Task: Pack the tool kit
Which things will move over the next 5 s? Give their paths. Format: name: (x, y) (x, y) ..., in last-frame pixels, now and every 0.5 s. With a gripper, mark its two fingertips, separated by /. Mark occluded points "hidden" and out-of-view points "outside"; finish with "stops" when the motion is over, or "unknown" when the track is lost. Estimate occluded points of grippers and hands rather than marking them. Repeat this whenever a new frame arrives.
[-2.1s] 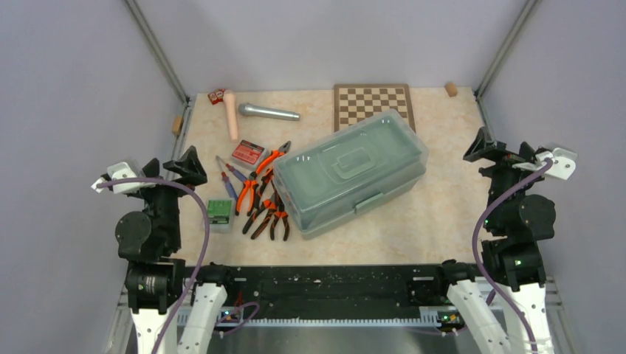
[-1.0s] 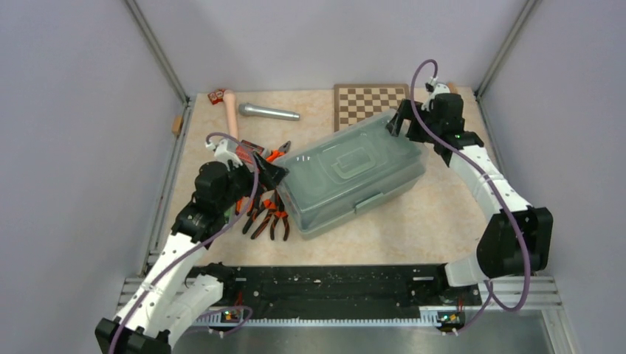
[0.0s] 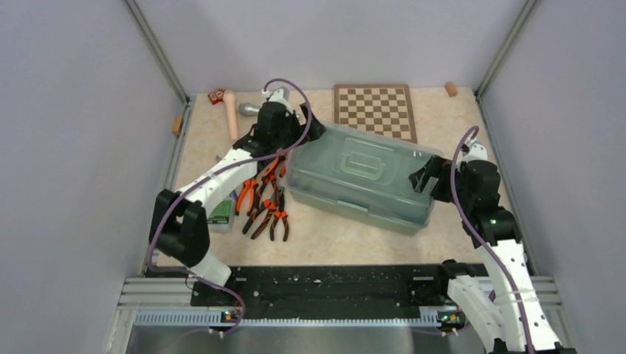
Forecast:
green toolbox with clear lid: (363, 179) (365, 175) (365, 175) (372, 177) (386, 181) (359, 166) (352, 165) (353, 163) stops
wooden chessboard: (374, 114) (374, 114) (374, 114) (385, 114) (406, 114) (419, 115) stops
robot's left gripper: (303, 137)/(326, 129) (295, 123)/(319, 117) (293, 176)/(314, 169) (329, 182)/(350, 176) (339, 170)/(362, 164) (328, 137)/(350, 129) (320, 141)/(341, 133) (345, 161)/(361, 154) (299, 147)/(315, 138) (293, 162)/(306, 149) (303, 166)/(311, 152)
robot's right gripper: (409, 176)/(435, 182) (418, 167)/(448, 172) (386, 121)/(410, 119) (379, 148)/(397, 145) (394, 159)/(414, 159) (379, 153)/(395, 156) (374, 158)/(392, 161) (369, 139)/(387, 141) (369, 133)/(386, 134) (370, 132)/(386, 132) (368, 142)/(386, 145)

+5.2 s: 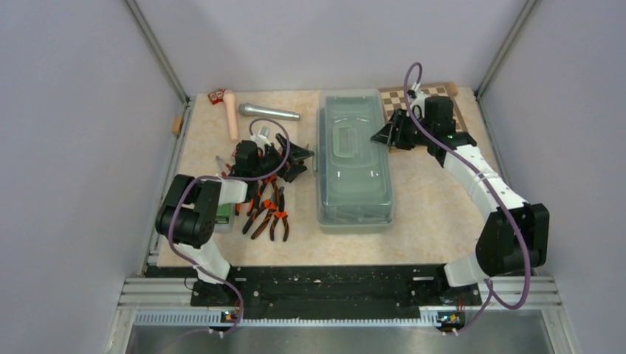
robot's left gripper: (306, 167)/(313, 152) (311, 168)/(313, 154) (321, 181)/(323, 169) (324, 181)/(326, 171) (328, 177)/(329, 169) (325, 176)/(327, 167) (319, 159)/(326, 150) (306, 159)/(316, 152) (288, 170)/(301, 159) (296, 161)/(314, 152) (280, 176)/(301, 166)
robot's right gripper: (374, 140)/(382, 142) (375, 136)/(382, 136) (376, 135)/(383, 136) (377, 135)/(385, 136) (381, 133)/(388, 134) (385, 137)/(393, 138) (391, 144)/(400, 146) (385, 144)/(393, 146) stops

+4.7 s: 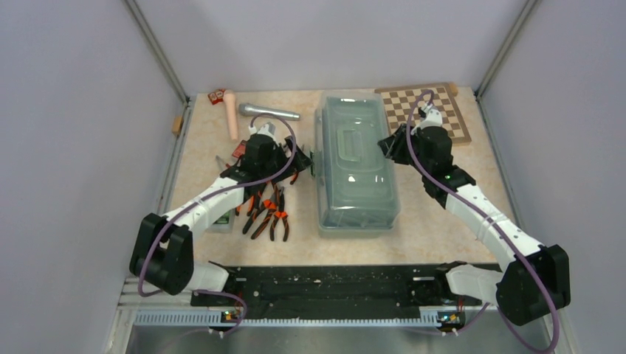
robot's left gripper: (292, 171)/(311, 162) (270, 171)/(291, 160) (288, 171)/(303, 162) (298, 165)/(310, 155) (305, 169)/(317, 160) (321, 172)/(328, 166) (319, 167)/(325, 162) (317, 165)/(326, 159) (315, 162)/(330, 155) (316, 161)/(333, 155) (316, 161)/(336, 154)
robot's right gripper: (381, 144)/(390, 145) (381, 144)/(390, 145) (379, 147)/(390, 147) (361, 139)/(377, 136) (331, 154)/(349, 154) (325, 155)/(343, 156) (332, 153)/(341, 156) (338, 152)/(342, 154) (334, 148)/(338, 150) (341, 153)/(351, 152) (337, 168)/(350, 155)

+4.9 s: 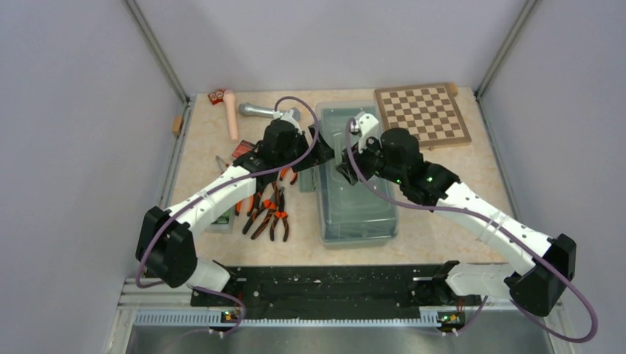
green toolbox with clear lid: (356, 173) (356, 173) (355, 170) (352, 168) (356, 164) (359, 163) (367, 157) (377, 150) (386, 145) (396, 144) (404, 146)
robot's left gripper: (316, 161)/(336, 154) (317, 161)/(337, 154) (316, 157)/(336, 149) (282, 168)/(300, 155) (292, 179)/(309, 168) (306, 194)/(319, 188) (320, 194)/(321, 193) (330, 181)/(330, 181) stops
robot's right gripper: (337, 167)/(350, 155) (340, 166)/(349, 157) (345, 157)/(348, 155) (348, 150)/(351, 149) (376, 139)/(378, 139) (380, 138)/(381, 139) (391, 135)/(392, 135) (419, 125)/(420, 126) (443, 128)/(444, 129) (460, 142)/(463, 149) (481, 161)/(493, 182)

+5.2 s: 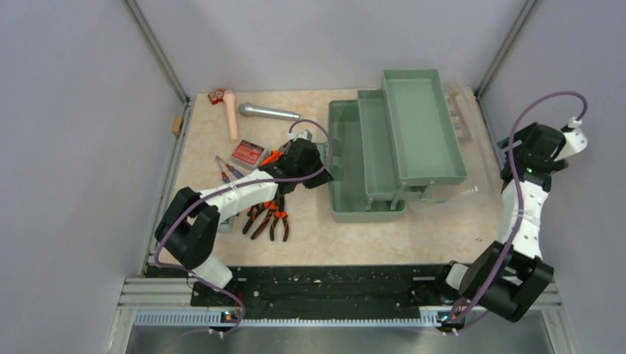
orange-handled pliers: (273, 158) (273, 158) hidden (273, 158) (273, 158) (273, 159) (273, 160) (270, 159) (266, 152) (301, 151) (347, 154)
robot's left gripper: (331, 178)/(331, 178) (328, 179)/(333, 177) (311, 159)/(332, 150) (254, 172)/(276, 163) (262, 161)/(277, 161) (269, 163)/(280, 163) (275, 166)/(278, 166) (275, 167)/(279, 167) (272, 157)/(276, 157) (298, 139)/(302, 138) (354, 158)/(357, 156)
robot's right gripper: (511, 143)/(528, 166) (470, 106)/(494, 119) (421, 122)/(447, 123) (407, 146)/(432, 142) (403, 156)/(428, 149) (407, 155)/(434, 149) (408, 155)/(437, 149) (410, 158)/(439, 152) (412, 158)/(442, 152) (418, 159)/(448, 154) (431, 163)/(464, 162)

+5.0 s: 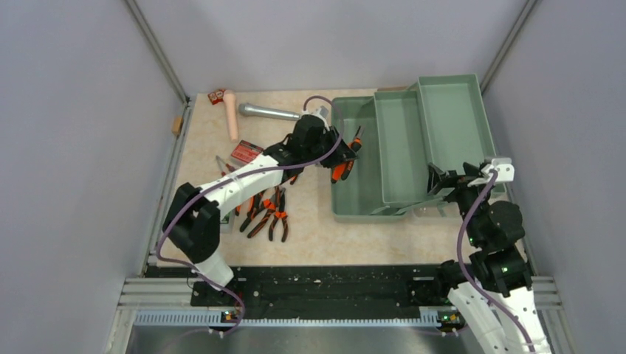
orange-handled pliers: (347, 155) (357, 162) (365, 180) stops
black and orange cutting pliers: (270, 184) (270, 184) (270, 184) (270, 184) (270, 184) (270, 184) (270, 184) (269, 181) (302, 152) (341, 127) (359, 136)
robot's left gripper: (354, 157)/(357, 156) (363, 164)/(366, 162) (366, 167)/(380, 160) (351, 149)/(368, 142) (284, 165)/(305, 158) (264, 187)/(279, 183) (273, 188)/(279, 186) (278, 184)/(279, 184) (296, 149)/(297, 148) (352, 120)/(354, 119) (364, 136)/(365, 135)
robot's right gripper: (431, 163)/(463, 162) (442, 165)/(476, 167) (443, 164)/(476, 166) (443, 165)/(476, 167) (444, 165)/(477, 167) stops

